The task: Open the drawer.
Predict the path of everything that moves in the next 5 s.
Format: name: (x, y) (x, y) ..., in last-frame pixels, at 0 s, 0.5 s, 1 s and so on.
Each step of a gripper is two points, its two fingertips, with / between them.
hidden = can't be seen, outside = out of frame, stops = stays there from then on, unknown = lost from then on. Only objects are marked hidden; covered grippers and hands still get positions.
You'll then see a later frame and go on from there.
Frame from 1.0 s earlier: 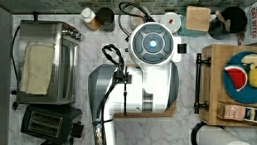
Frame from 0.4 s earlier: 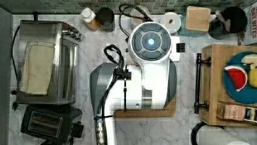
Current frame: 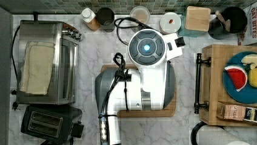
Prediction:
gripper: (161, 62)/(141, 52) (172, 64)/(151, 61) (194, 73)/(174, 68) (206, 75)/(187, 69) (206, 72)/(187, 70) (202, 74)/(185, 74) (209, 71)/(190, 71) (208, 71)/(189, 69) (205, 75)/(187, 73) (207, 82)/(189, 78) (203, 79)/(187, 75)

